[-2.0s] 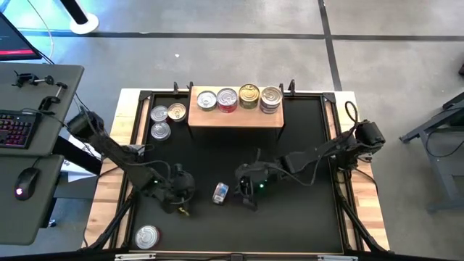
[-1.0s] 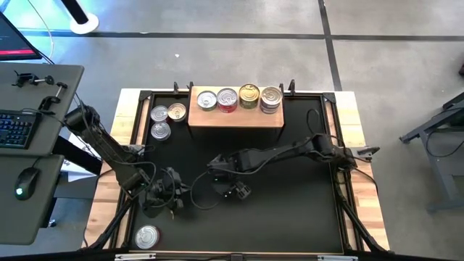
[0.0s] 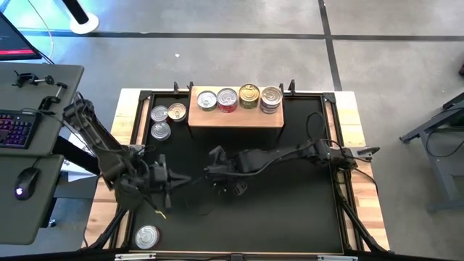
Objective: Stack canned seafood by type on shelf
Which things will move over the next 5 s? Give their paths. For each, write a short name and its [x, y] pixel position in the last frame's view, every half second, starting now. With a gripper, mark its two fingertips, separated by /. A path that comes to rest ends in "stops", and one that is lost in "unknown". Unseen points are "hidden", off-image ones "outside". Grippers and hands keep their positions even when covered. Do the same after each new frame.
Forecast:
left gripper: [191, 180]/[191, 178] [189, 163]/[189, 161] [190, 164]/[190, 162] [190, 164]/[190, 162] [190, 164]/[190, 162] [190, 164]/[190, 162] [190, 164]/[190, 162] [190, 164]/[190, 162] [190, 164]/[190, 162] [182, 182]/[188, 178] [152, 221]/[172, 215]
right gripper: [225, 184]/[213, 173] [253, 112]/[266, 105] [263, 97]/[281, 93] [263, 96]/[281, 93] [263, 94]/[281, 91] [263, 94]/[282, 91] [263, 94]/[282, 91] [262, 95]/[283, 91] [260, 95]/[284, 92] [262, 98]/[287, 91] [259, 120]/[277, 96]

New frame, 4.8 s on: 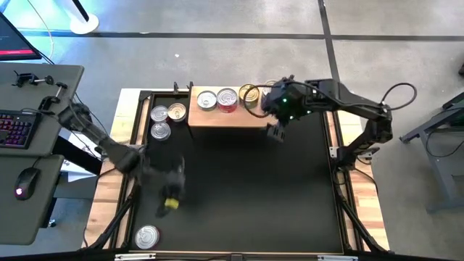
red-label can: [148, 236] [148, 236] [176, 223] [208, 207] [225, 191] [225, 191] [225, 191] [223, 191] [224, 193] [222, 198] [220, 202]
left gripper: [160, 213]/[179, 206] [138, 237]/[159, 233] [167, 229]/[184, 216] [202, 215]/[214, 196] [220, 201]/[230, 181] [211, 196]/[215, 188] [214, 195]/[216, 190] [217, 196]/[219, 193] [218, 198]/[220, 194] [211, 195]/[213, 191] [204, 192]/[206, 188]
right gripper: [265, 105]/[289, 84] [246, 150]/[254, 120] [252, 169]/[257, 133] [262, 188]/[263, 151] [274, 200]/[276, 176] [254, 180]/[257, 170] [237, 195]/[240, 177] [225, 204]/[230, 180] [224, 204]/[229, 182] [223, 208]/[225, 187] [222, 212]/[221, 191]

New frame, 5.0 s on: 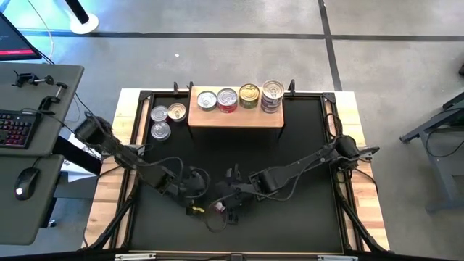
red-label can: [220, 202] [224, 201] hidden hidden [210, 138] [215, 124] [221, 107] [226, 93] stops
left gripper: [204, 192]/[206, 188] [194, 182]/[195, 179] [197, 185]/[197, 182] [195, 191]/[196, 189] [194, 191]/[194, 189] [192, 192]/[192, 190] [190, 193]/[190, 191] [188, 194]/[188, 192] [189, 194]/[189, 191] [190, 193]/[190, 191] [193, 187]/[193, 184]
right gripper: [222, 212]/[221, 191] [229, 207]/[218, 191] [231, 204]/[219, 189] [232, 199]/[220, 184] [213, 158]/[216, 141] [212, 133]/[222, 119] [215, 113]/[230, 105] [218, 98]/[237, 94] [217, 99]/[237, 95] [217, 99]/[238, 96] [217, 103]/[240, 97]

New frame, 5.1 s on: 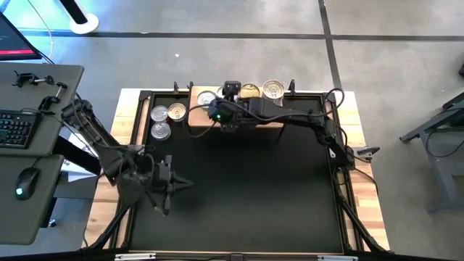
silver can: [161, 131] [161, 131] hidden hidden [161, 131] hidden hidden [161, 131] [161, 133] [162, 135] [164, 142]
left gripper: [194, 186]/[194, 183] [178, 149]/[167, 138] [177, 138]/[165, 122] [175, 138]/[166, 121] [174, 138]/[166, 121] [170, 140]/[162, 122] [170, 140]/[163, 122] [168, 140]/[163, 122] [167, 142]/[163, 123] [166, 145]/[164, 126] [166, 151]/[168, 132]
right gripper: [217, 104]/[240, 98] [234, 117]/[253, 96] [262, 152]/[278, 128] [263, 167]/[273, 151] [264, 181]/[268, 173] [262, 178]/[266, 173] [259, 177]/[262, 174] stops

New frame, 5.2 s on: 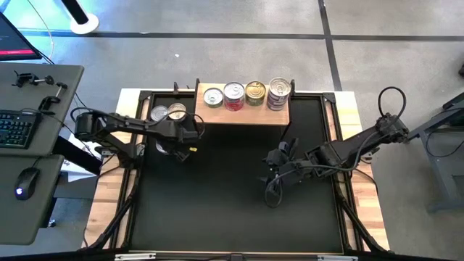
silver can: [165, 145] hidden [221, 196] [232, 198] [239, 199] [239, 199] [238, 199] [238, 199] [231, 194] [225, 189] [224, 195]
left gripper: [167, 154]/[170, 136] [179, 173]/[186, 154] [203, 195]/[213, 177] [226, 207]/[238, 189] [229, 205]/[238, 193] [226, 201]/[228, 197] [227, 201]/[229, 197] [229, 202]/[231, 198] [217, 202]/[220, 198] [206, 202]/[208, 198] [203, 201]/[204, 197]
right gripper: [257, 179]/[260, 176] [257, 181]/[262, 165] [264, 186]/[268, 164] [274, 205]/[278, 181] [269, 212]/[273, 188] [256, 207]/[259, 183] [243, 211]/[248, 188] [240, 210]/[246, 188] [233, 205]/[235, 184] [227, 200]/[224, 181] [225, 198]/[221, 178]

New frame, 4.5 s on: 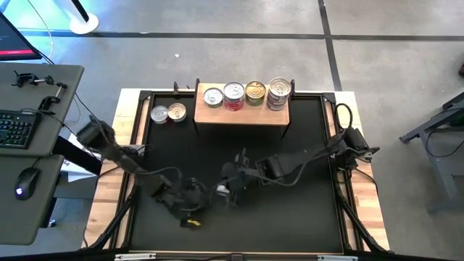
silver can: [225, 189] [224, 195] [224, 200] [223, 206] [220, 210] [220, 210] [220, 210] [220, 211] [219, 213] [217, 212] [215, 210]
left gripper: [206, 202]/[208, 198] [203, 201]/[204, 197] [199, 200]/[200, 196] [196, 199]/[196, 196] [198, 200]/[199, 197] [208, 205]/[209, 202] [213, 212]/[215, 209] stops
right gripper: [227, 200]/[224, 181] [225, 198]/[221, 178] [223, 196]/[218, 176] [220, 194]/[215, 174] [219, 159]/[231, 127] [228, 215]/[231, 191] [221, 221]/[227, 200] [219, 222]/[224, 200] [218, 222]/[222, 202] [217, 221]/[219, 201] [217, 219]/[217, 199]

